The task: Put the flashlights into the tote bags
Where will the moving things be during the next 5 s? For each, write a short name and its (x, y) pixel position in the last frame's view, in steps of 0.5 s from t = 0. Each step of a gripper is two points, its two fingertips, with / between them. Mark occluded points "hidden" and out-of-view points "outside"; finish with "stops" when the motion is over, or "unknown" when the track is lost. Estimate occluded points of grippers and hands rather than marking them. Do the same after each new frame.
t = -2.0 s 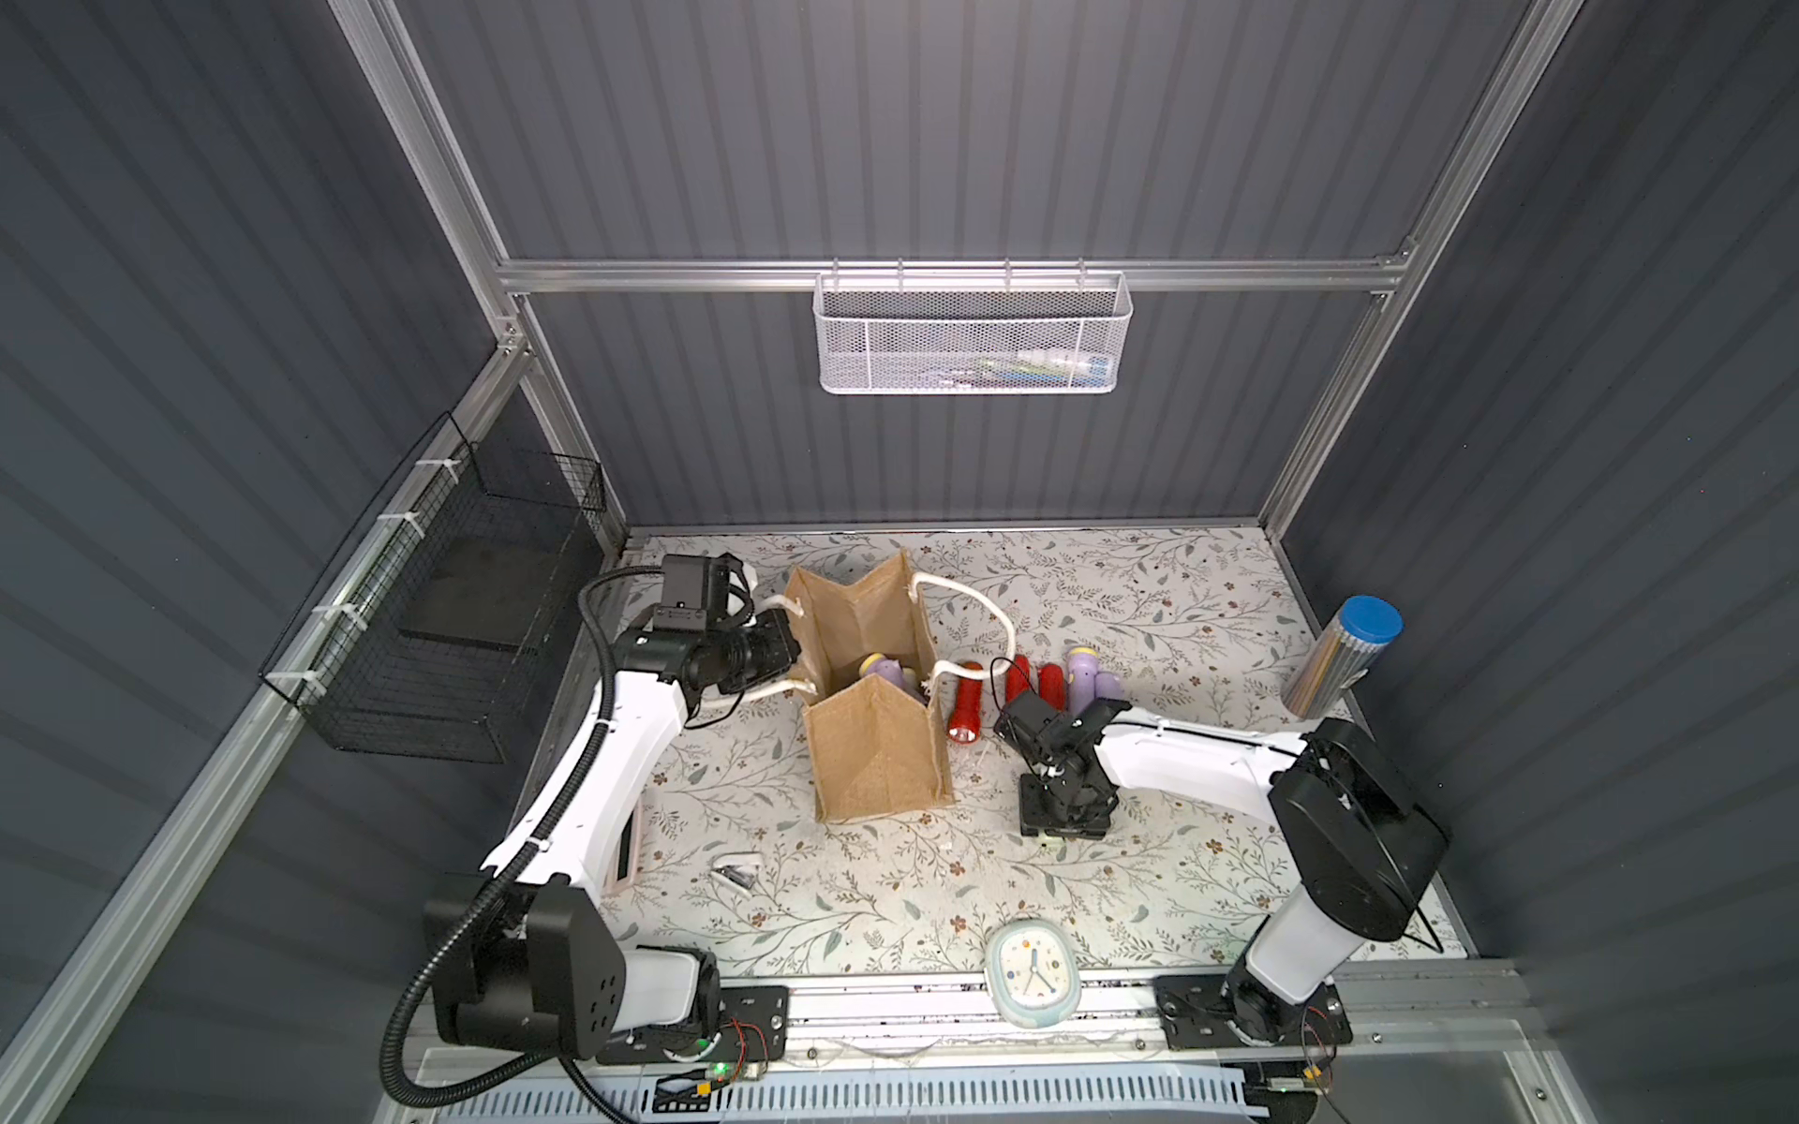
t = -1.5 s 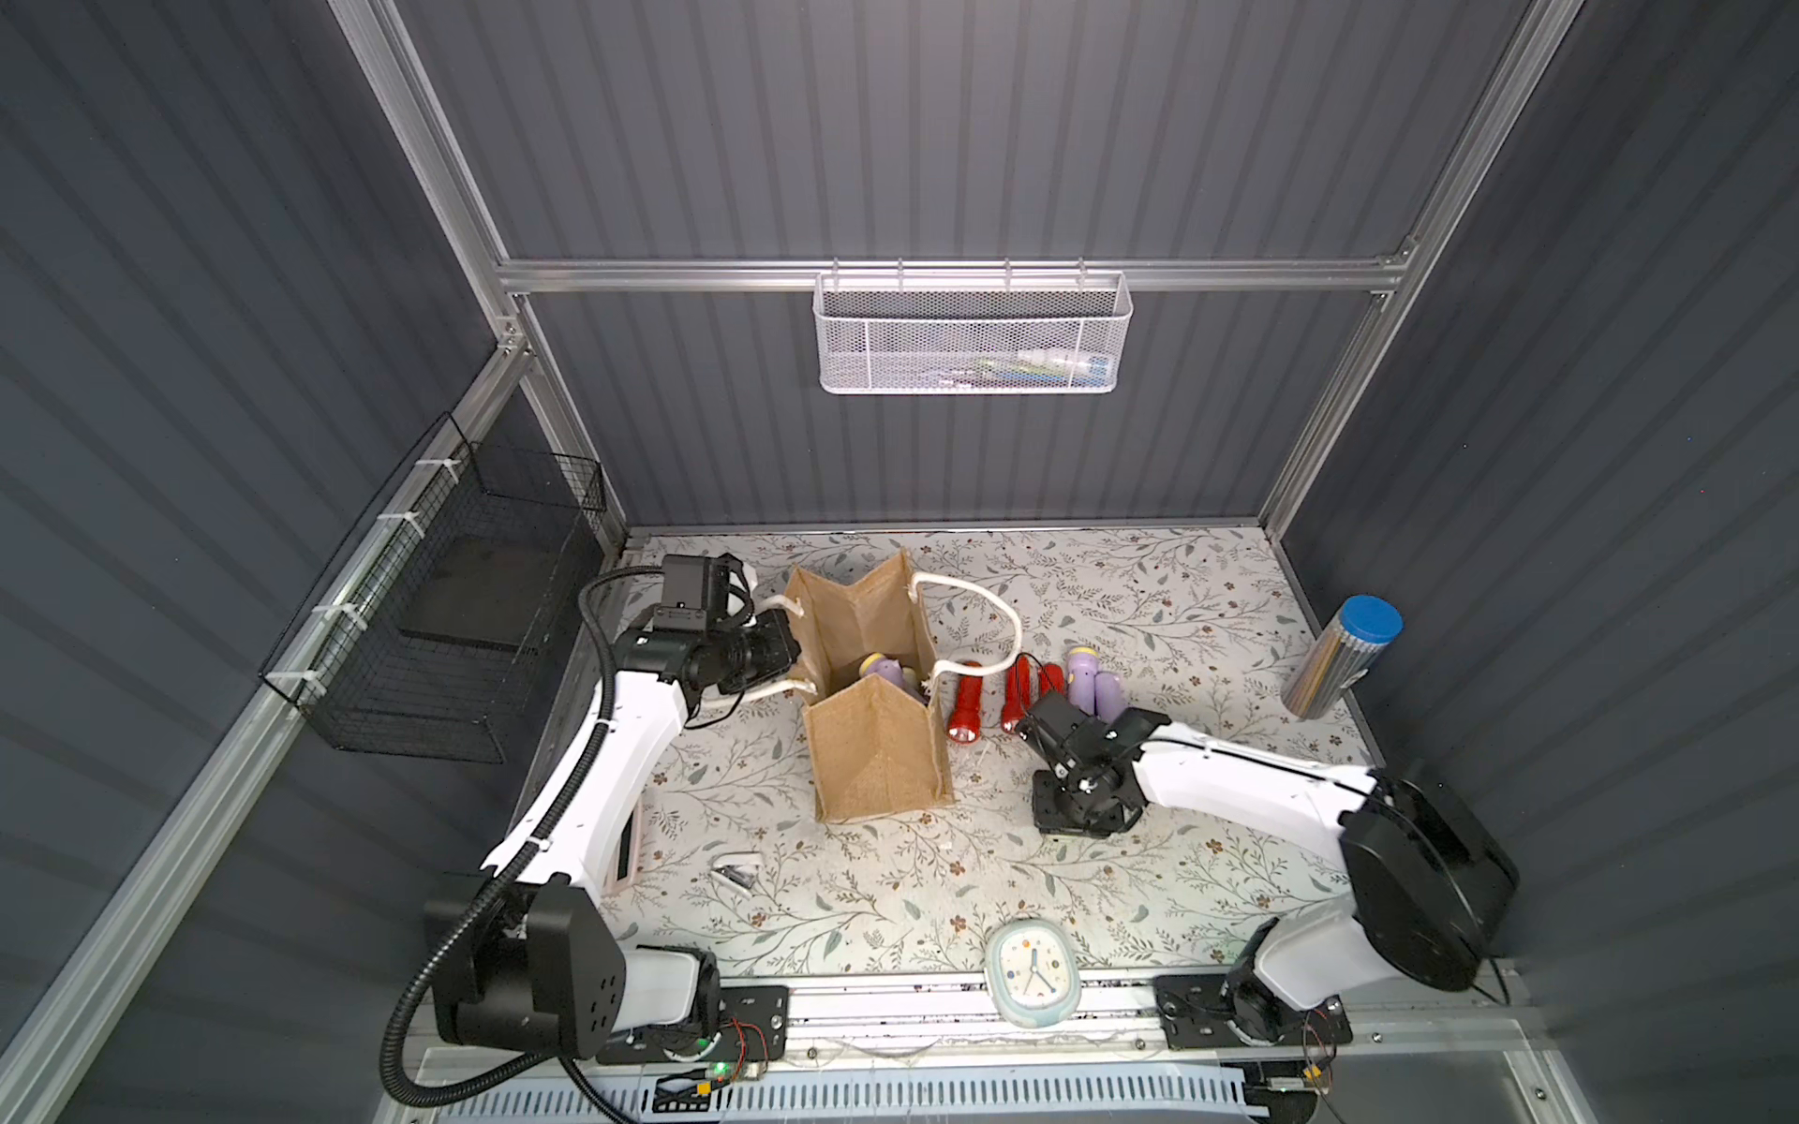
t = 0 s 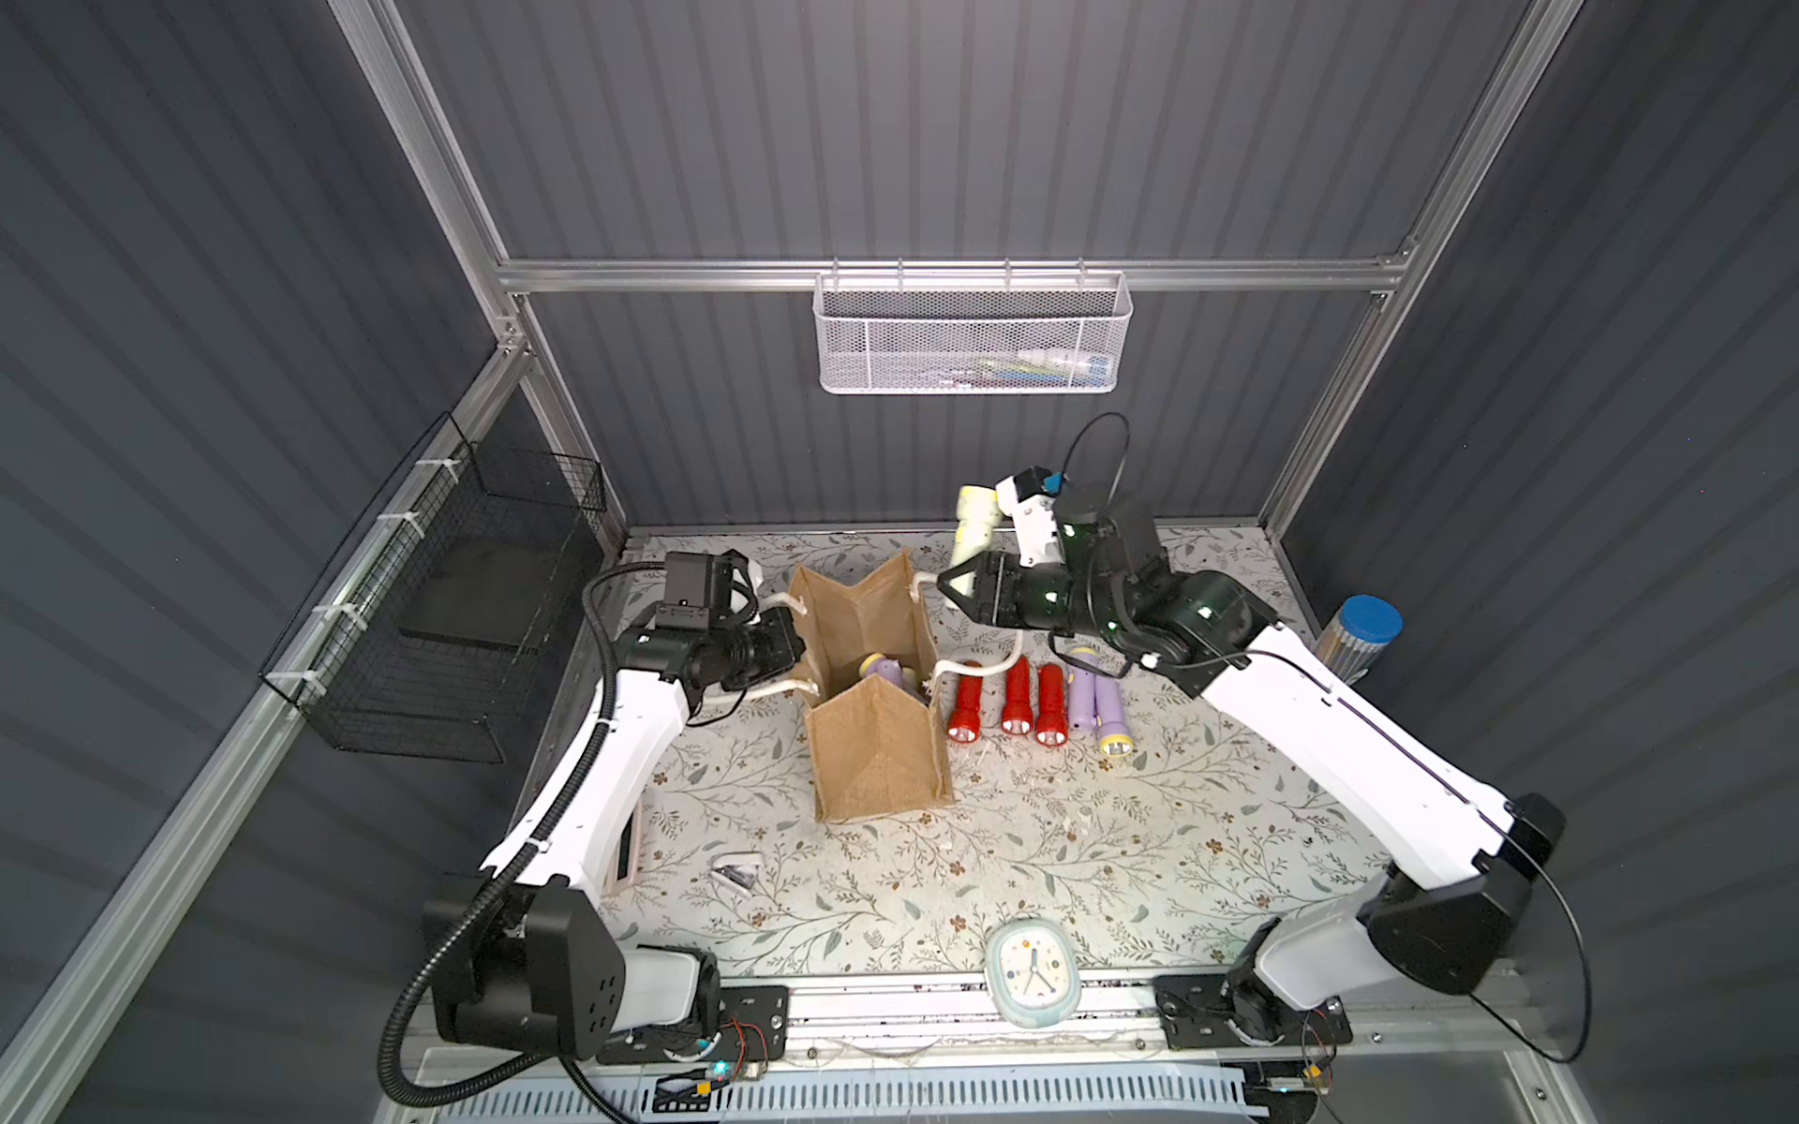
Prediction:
pale green flashlight: (970, 542) (915, 584) (860, 627) (831, 660) (838, 672) hidden hidden (827, 702) (815, 702) stops
robot's left gripper: (799, 645)/(801, 645) (801, 643)/(802, 642) (800, 642)/(801, 641) (804, 647)/(806, 646) (810, 644)/(811, 643) (808, 644)/(809, 644) (799, 647)/(800, 647) (786, 648)/(788, 648) (765, 646)/(766, 645) stops
robot's right gripper: (939, 583)/(962, 586) (820, 651)/(842, 653) (819, 691)/(842, 692) (816, 707)/(838, 709) (830, 735)/(853, 738) (821, 732)/(860, 734) (820, 664)/(859, 665) (896, 625)/(930, 631) (992, 630)/(1026, 645) (997, 668)/(1028, 688) (967, 657)/(998, 674)

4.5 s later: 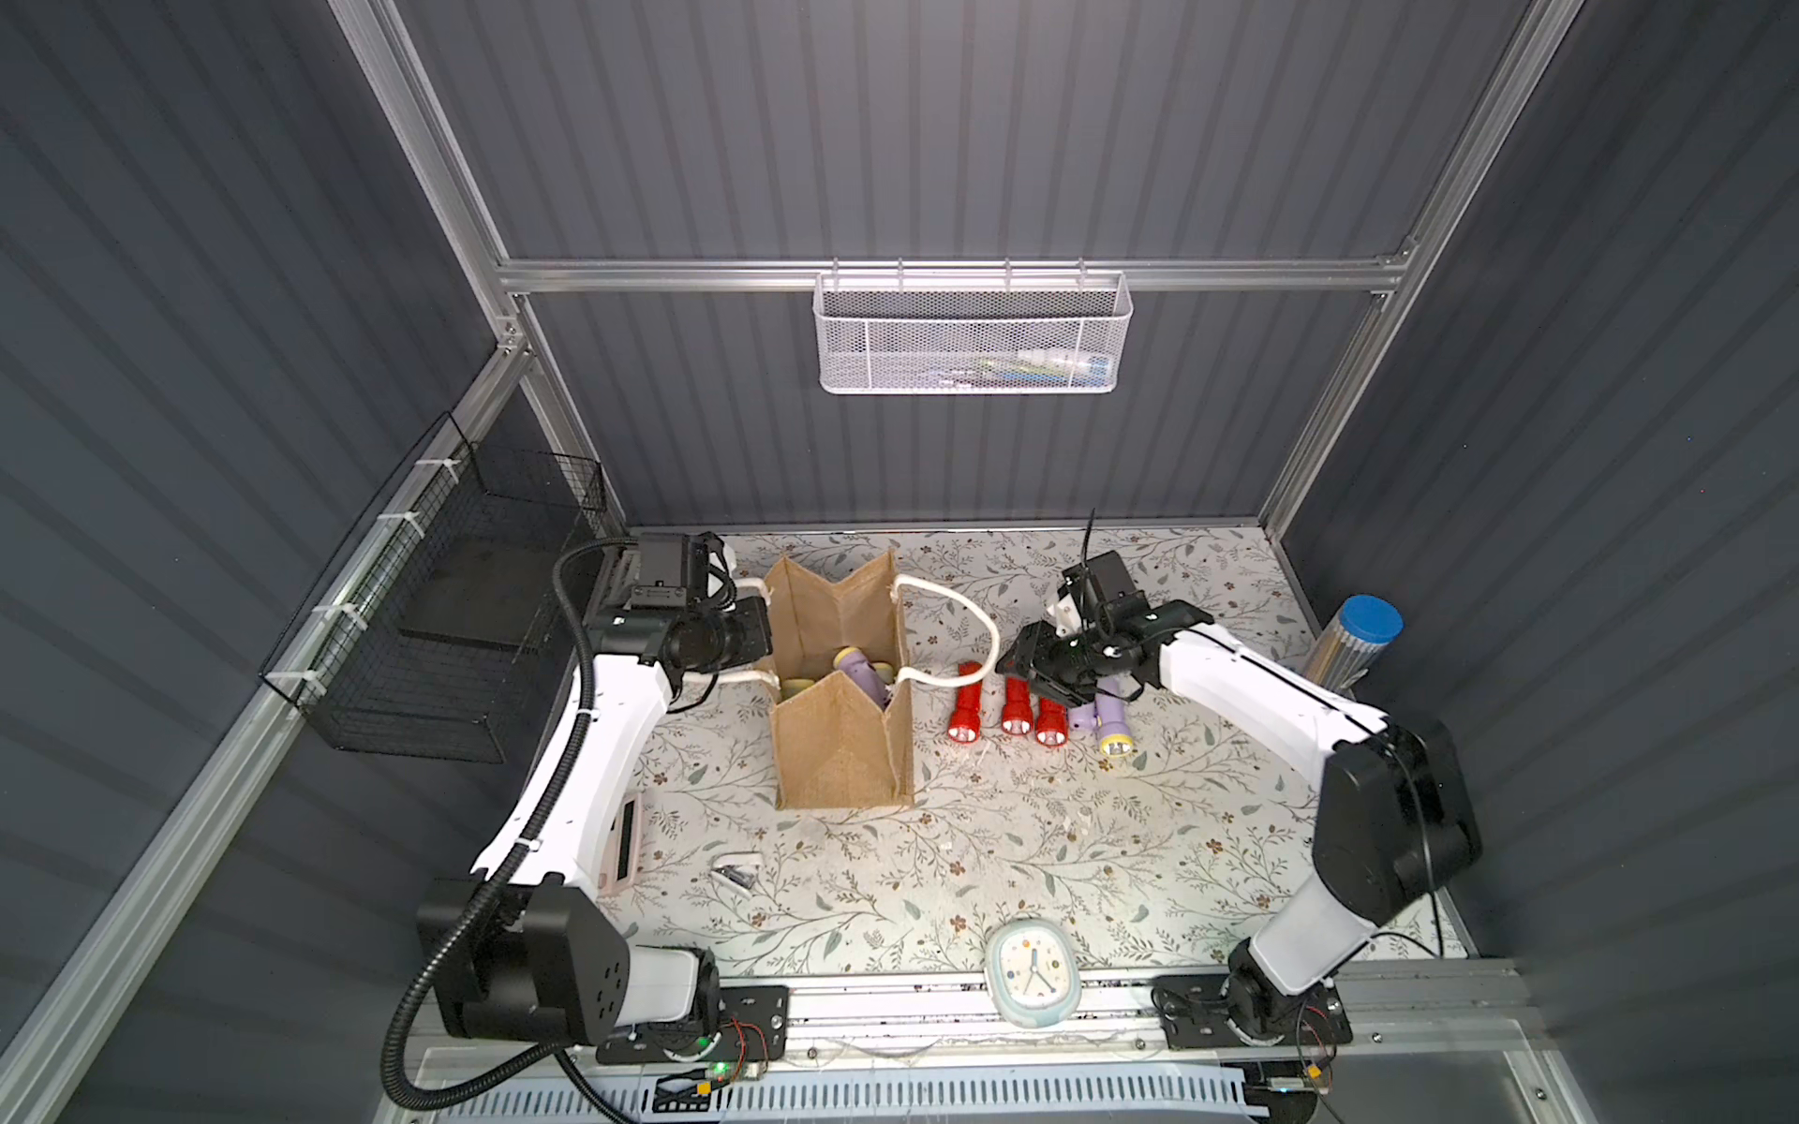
red flashlight: (967, 702) (967, 702) (967, 702) (967, 702) (975, 702) (990, 690) (1024, 659) (1046, 615) (902, 553) (828, 629) (838, 680)
robot's right gripper: (997, 668)/(1028, 688) (967, 657)/(998, 674) (954, 677)/(987, 690) (957, 687)/(991, 698) (963, 691)/(987, 698) (962, 683)/(984, 690) (1021, 637)/(1045, 644) (1047, 572)/(1073, 579) (868, 529)/(892, 531) (804, 613)/(828, 611) (832, 682)/(855, 677)

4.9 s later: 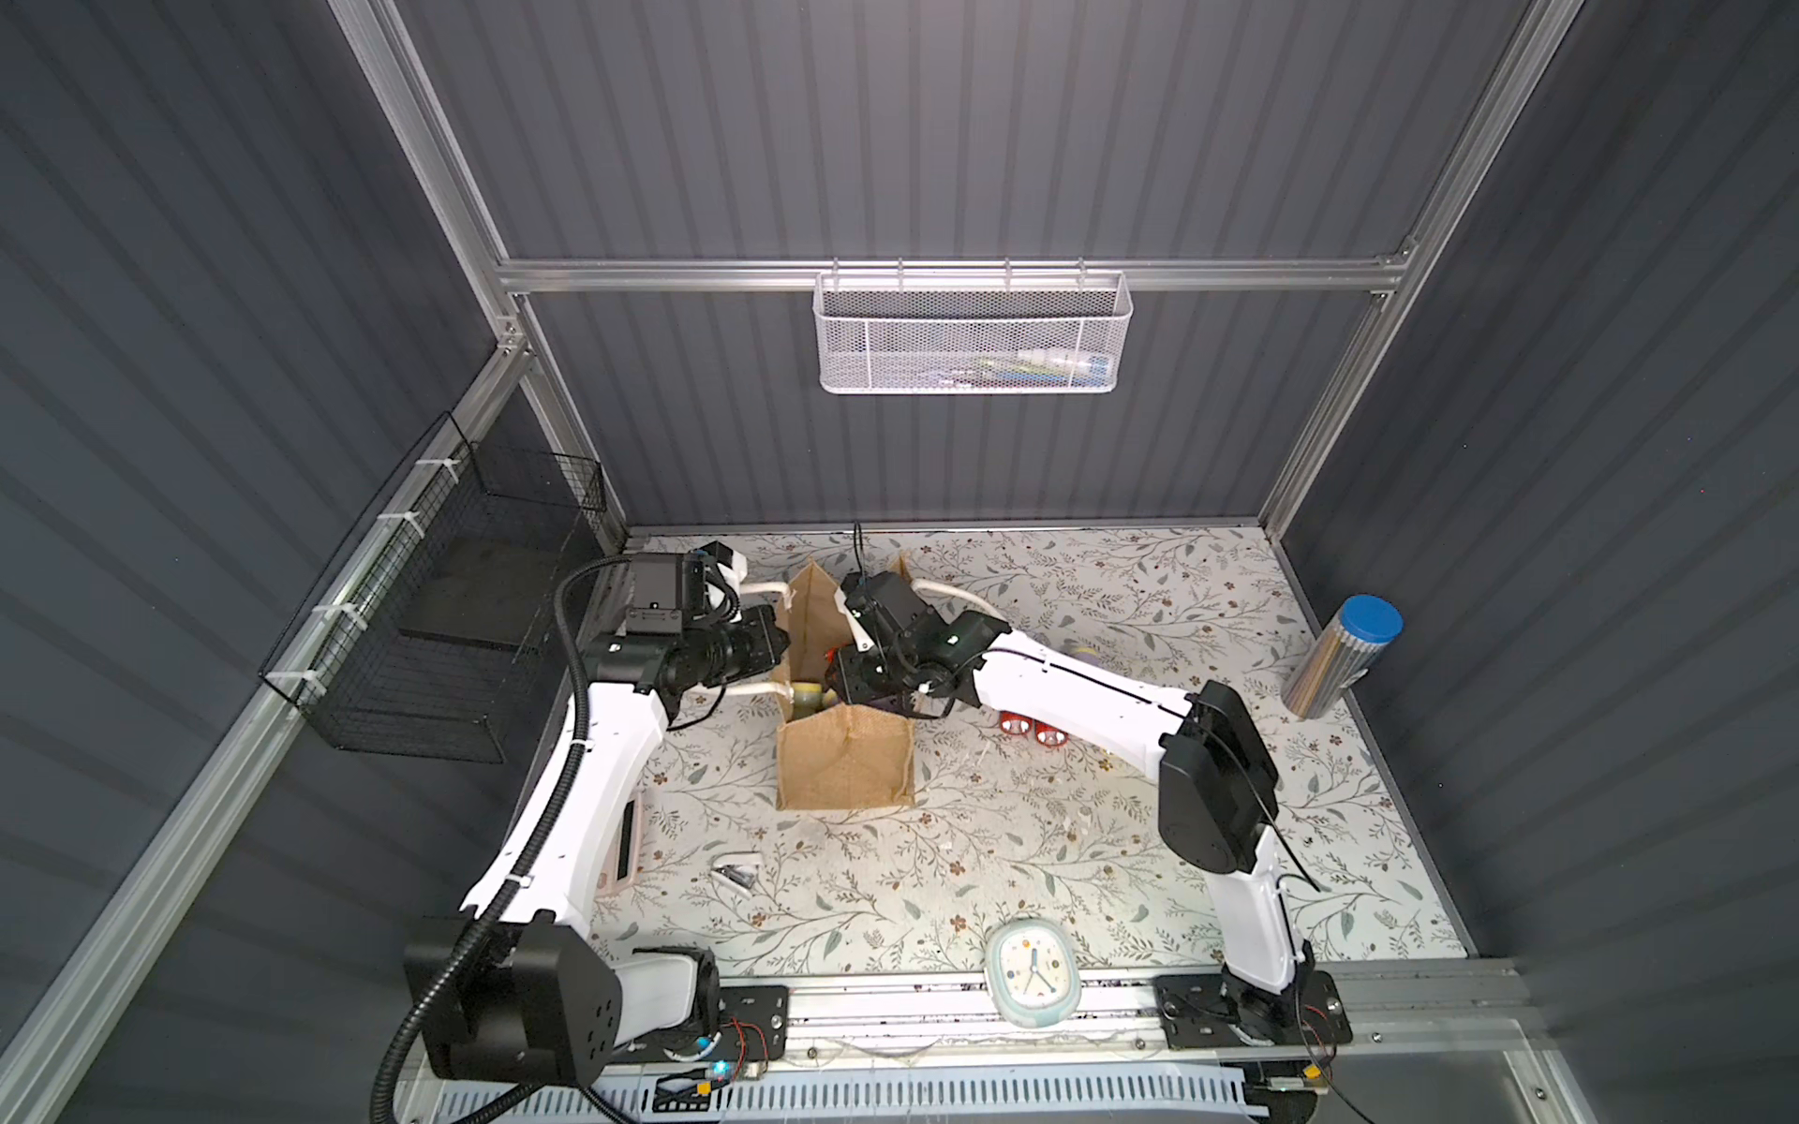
red flashlight: (1015, 694) (1015, 694) (1015, 694) (1015, 694) (1015, 694) (1015, 694) (1015, 694) (1019, 691) (1026, 687) (1032, 680) (1088, 638)
robot's right gripper: (830, 680)/(853, 674) (838, 704)/(862, 697) (843, 688)/(877, 681) (872, 620)/(904, 616) (1013, 619)/(1045, 631) (1020, 658)/(1046, 672) (999, 667)/(1027, 676) (999, 680)/(1028, 687) (1002, 680)/(1025, 684) (1016, 653)/(1039, 658) (1078, 604)/(1104, 612)

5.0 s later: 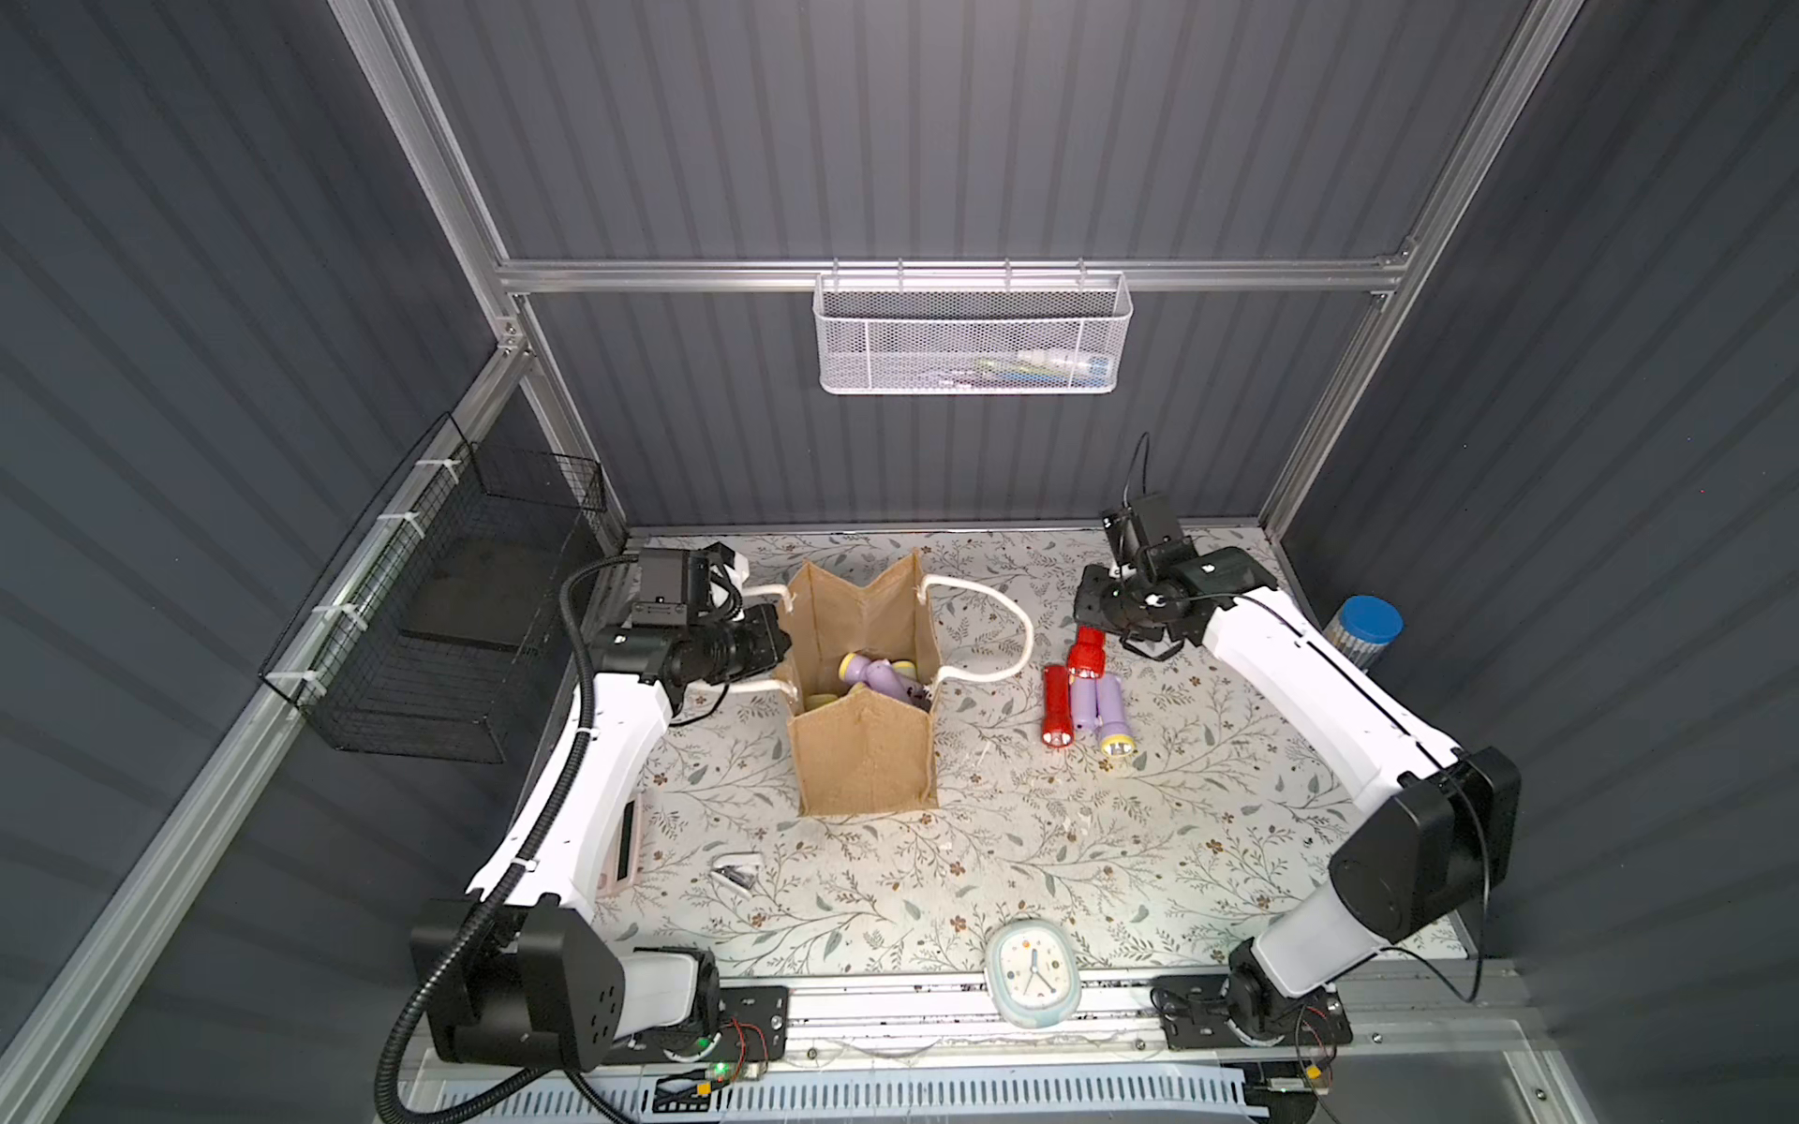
red flashlight: (1088, 638) (984, 556) (871, 635) (905, 683) hidden (902, 694) stops
robot's right gripper: (1078, 604)/(1104, 612) (970, 528)/(993, 535) (848, 613)/(870, 614) (878, 667)/(903, 663) (892, 686)/(916, 679) (878, 669)/(911, 661) (933, 591)/(964, 594) (1032, 630)/(1062, 642) (1043, 680)/(1072, 690) (1030, 666)/(1057, 673) (1035, 686)/(1064, 692)

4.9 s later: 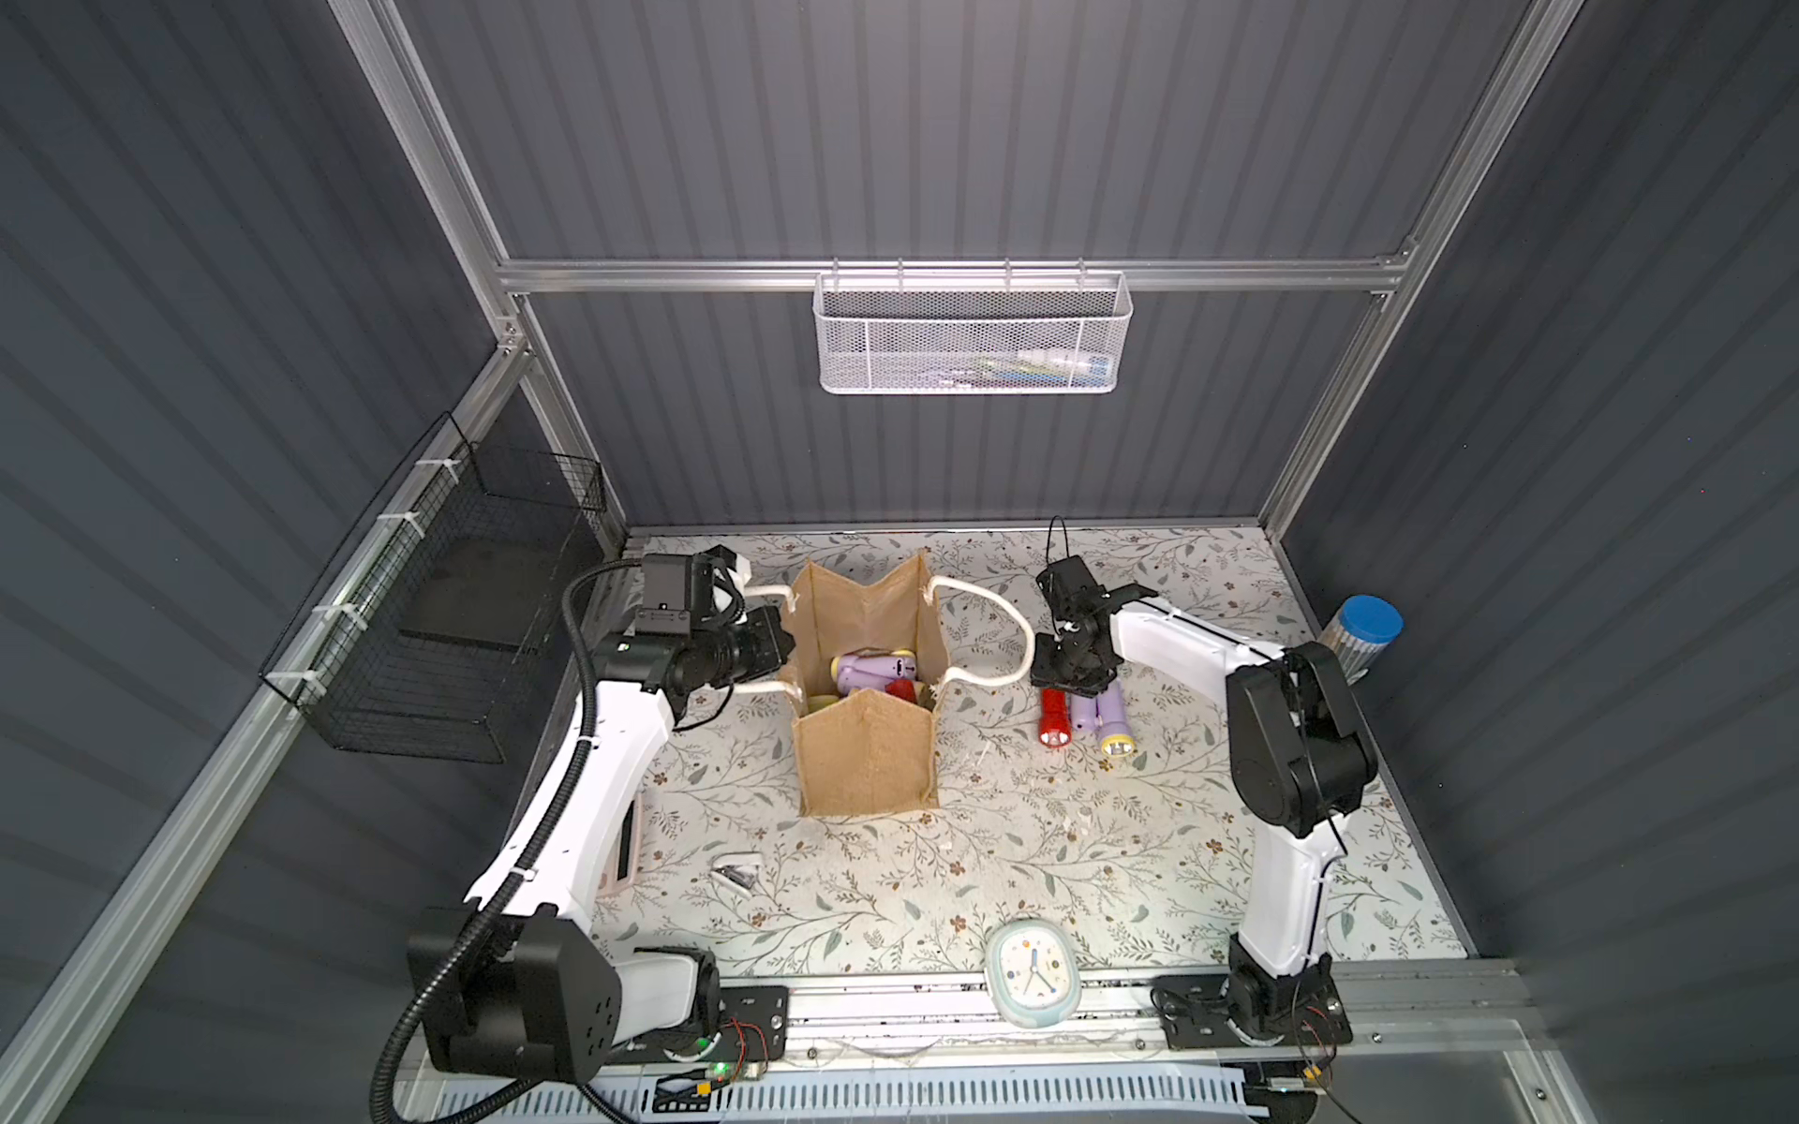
red flashlight: (1054, 705) (1052, 705) (1049, 703) (1046, 700) (1065, 672) (1065, 590) (911, 594) (854, 650) hidden hidden (864, 688)
robot's right gripper: (1035, 682)/(1064, 688) (1029, 691)/(1058, 695) (1027, 685)/(1057, 688) (1028, 682)/(1052, 684) (1049, 638)/(1075, 642) (1052, 546)/(1083, 548) (878, 549)/(903, 550) (818, 634)/(841, 634) (821, 680)/(845, 680) (835, 681)/(866, 680) (825, 645)/(864, 642)

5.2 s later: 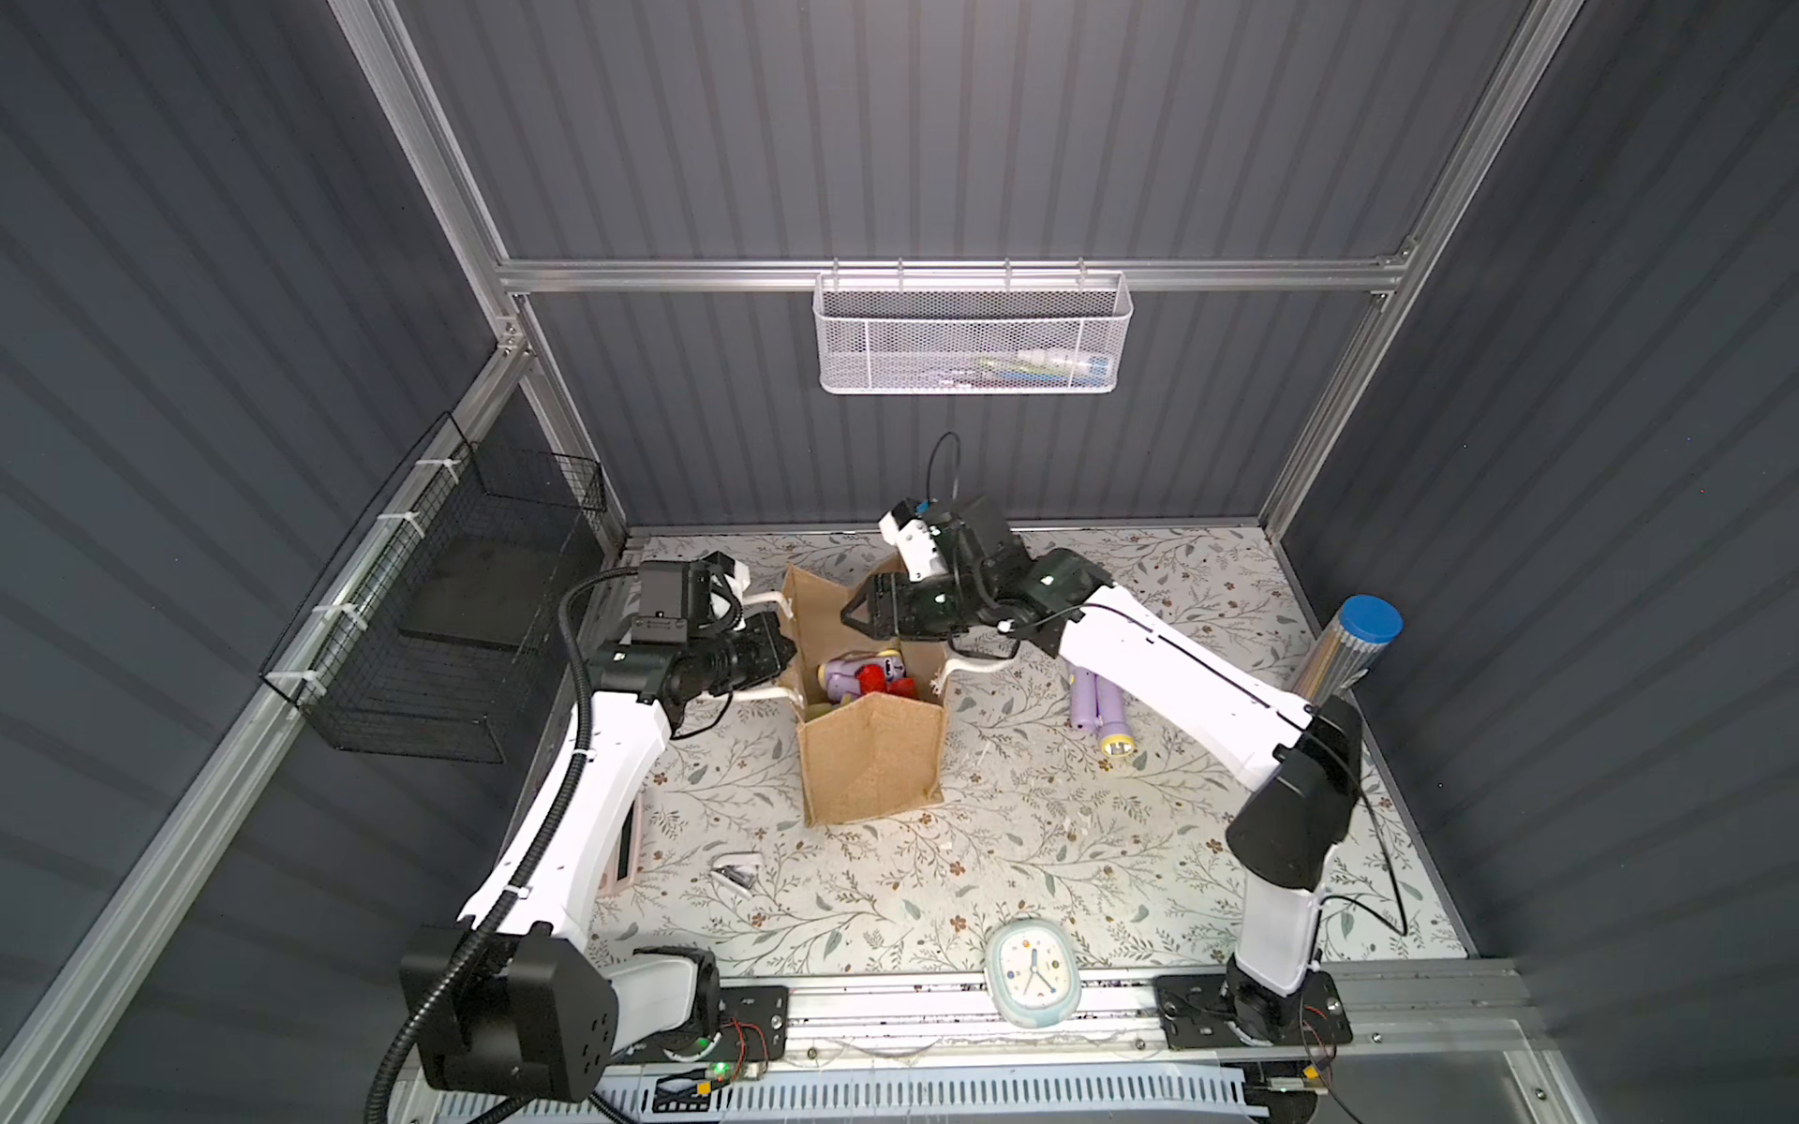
purple flashlight: (1082, 688) (1082, 688) (1082, 688) (1082, 688) (1084, 688) (1085, 688) (1086, 673) (1084, 594) (975, 539) (846, 608) (840, 660)
robot's right gripper: (844, 617)/(879, 620) (977, 600)/(1000, 619) (1063, 623)/(1089, 642) (1078, 684)/(1108, 695) (1073, 704)/(1104, 711) (1070, 710)/(1097, 713) (1066, 713)/(1091, 714) (1066, 622)/(1093, 627) (943, 570)/(969, 572) (827, 645)/(852, 643) (820, 705)/(844, 703)

